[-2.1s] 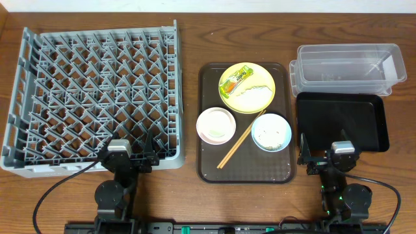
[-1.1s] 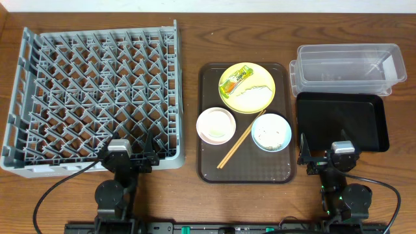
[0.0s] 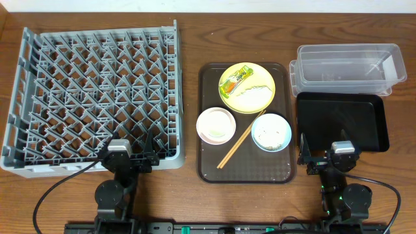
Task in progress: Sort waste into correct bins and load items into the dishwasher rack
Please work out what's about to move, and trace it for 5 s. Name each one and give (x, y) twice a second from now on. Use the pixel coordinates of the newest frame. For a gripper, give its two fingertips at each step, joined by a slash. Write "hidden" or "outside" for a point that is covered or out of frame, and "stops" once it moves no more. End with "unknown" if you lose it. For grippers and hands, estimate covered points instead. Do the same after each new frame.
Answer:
robot's right gripper: (303, 134)/(339, 131) (303, 134)/(339, 131) (302, 138)/(337, 136) (304, 126)/(340, 125) (290, 74)/(313, 72) (253, 88)/(268, 89) (248, 92)/(261, 95) (257, 92)/(257, 92) (312, 54)/(312, 54) (317, 46)/(336, 55) (306, 54)/(332, 63)

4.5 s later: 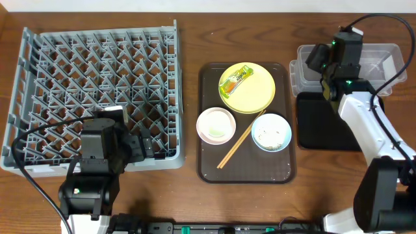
green and orange snack wrapper: (236, 81) (236, 81) (236, 81) (236, 81) (236, 81) (236, 81) (236, 81) (236, 83) (236, 85) (253, 77) (296, 67)
robot's right gripper: (317, 46)/(336, 55) (306, 54)/(332, 63) (311, 53)/(337, 67) (312, 48)/(336, 62) (259, 68)/(285, 71) (234, 60)/(264, 59) (230, 74)/(251, 80) (230, 81)/(243, 85) (235, 86)/(239, 87) (246, 85)/(246, 85) (326, 59)/(326, 59)

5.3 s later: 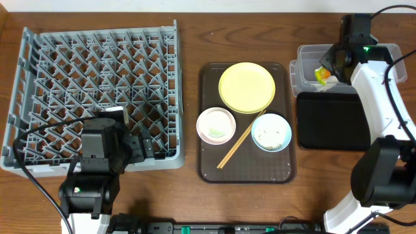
light blue bowl: (271, 133) (271, 133) (271, 133) (271, 133) hidden hidden hidden (318, 116) (320, 111) (327, 111) (332, 109)
leftover rice: (270, 134) (270, 134) (270, 134) (270, 134) hidden hidden hidden (321, 127) (323, 127) (330, 132) (333, 133)
robot's right gripper: (333, 62)/(343, 70) (322, 57)/(343, 68) (270, 103)/(294, 102) (248, 145)/(261, 141) (254, 147)/(259, 146) (258, 140)/(258, 140) (286, 104)/(286, 104) (307, 109)/(307, 109) (317, 104)/(317, 104) (332, 107)/(332, 107) (334, 105)/(334, 105)

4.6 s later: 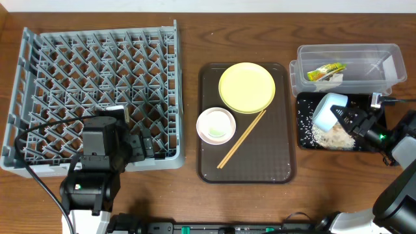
light blue bowl: (330, 112) (333, 108) (335, 105) (337, 100) (325, 96) (297, 88) (272, 76) (263, 71) (250, 68) (242, 79) (237, 81)
robot's right gripper: (332, 107)/(332, 107) (334, 106)/(334, 106) (338, 100)/(338, 100) (339, 95)/(339, 95) (338, 92)/(338, 92) (295, 84)/(295, 84) (273, 61)/(273, 61) (257, 77)/(257, 77) (238, 84)/(238, 84) (232, 94)/(240, 88) (230, 99)/(241, 92)

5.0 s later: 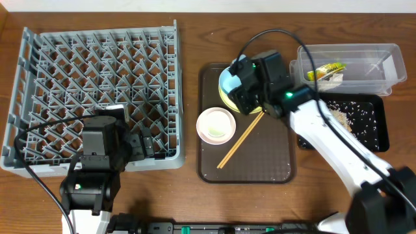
white cup: (216, 125) (224, 110) (233, 96) (235, 90) (227, 96) (220, 102) (212, 102) (205, 98) (172, 101) (124, 109) (126, 121)
robot's left gripper: (116, 136)/(148, 132) (116, 136)/(148, 132) (116, 136)/(148, 132) (154, 113)/(179, 112) (203, 109)/(210, 106) (221, 106)/(225, 108) (222, 107)/(225, 108) (215, 106)/(222, 106) (161, 110)/(177, 107) (108, 127)/(131, 120) (111, 136)/(131, 129)
robot's right gripper: (229, 97)/(240, 90) (224, 122)/(231, 118) (228, 115)/(228, 115) (241, 87)/(241, 87) (227, 94)/(227, 94) (218, 99)/(218, 99) (217, 100)/(217, 100) (241, 85)/(244, 84) (271, 102)/(275, 102) (287, 103)/(295, 101) (290, 106)/(298, 104)

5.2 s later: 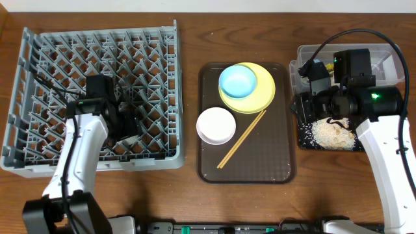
pale pink bowl: (216, 126) (216, 126) (216, 126) (216, 126) (216, 126) (213, 120) (188, 87) (136, 57) (128, 63) (122, 65) (122, 62)
robot's left gripper: (109, 138)/(135, 130) (122, 118)/(151, 111) (190, 115)/(216, 123) (219, 127)/(241, 141) (220, 134)/(232, 142) (224, 132)/(225, 133) (207, 97)/(208, 98) (143, 59)/(144, 59) (129, 64)/(129, 64) (122, 64)/(122, 64) (122, 63)/(122, 63)
robot's right gripper: (288, 107)/(300, 104) (288, 109)/(301, 105) (288, 111)/(301, 108) (288, 112)/(301, 109) (289, 112)/(302, 109) stops

